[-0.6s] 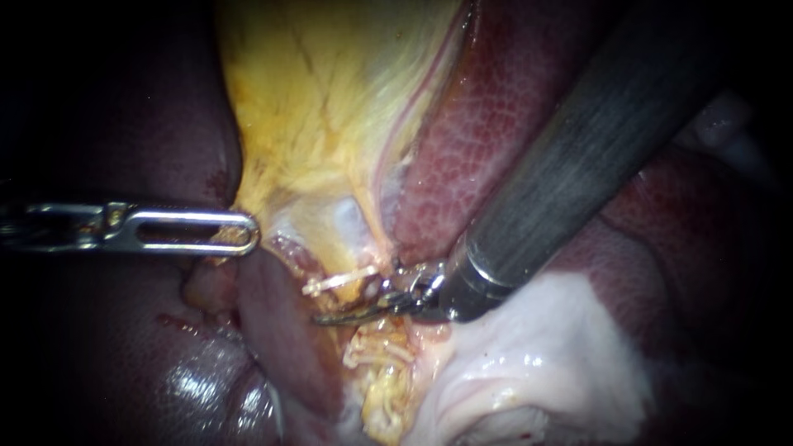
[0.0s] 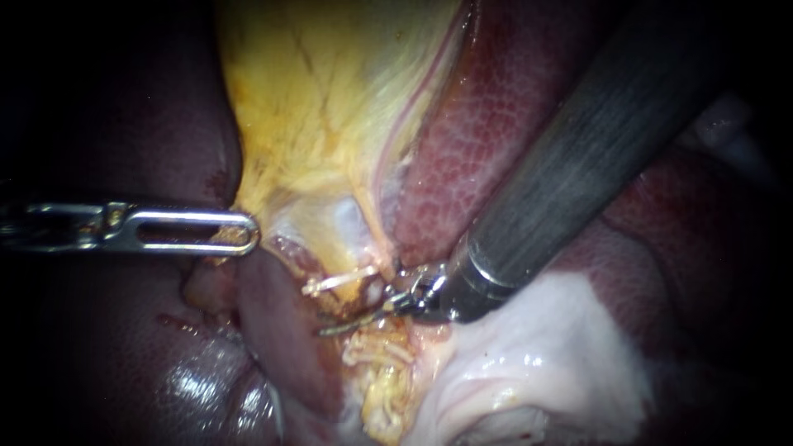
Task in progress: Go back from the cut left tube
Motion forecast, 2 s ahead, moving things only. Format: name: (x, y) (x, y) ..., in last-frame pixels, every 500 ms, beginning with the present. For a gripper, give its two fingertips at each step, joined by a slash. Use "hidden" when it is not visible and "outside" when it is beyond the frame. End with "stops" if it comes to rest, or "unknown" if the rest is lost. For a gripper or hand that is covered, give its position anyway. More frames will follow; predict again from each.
yellow gallbladder: (335, 114) (335, 114) (335, 114) (343, 113) (357, 111)
white surgical clip: (339, 280) (339, 280) (339, 280) (348, 282) (361, 285)
left gripper: (259, 232)/(255, 238) (259, 232)/(255, 238) (259, 231)/(256, 237) (281, 233)/(277, 240) (312, 237)/(307, 244)
right gripper: (318, 316)/(318, 333) (349, 316)/(351, 349) (421, 273)/(432, 321) (471, 212)/(486, 268) (470, 211)/(484, 268)

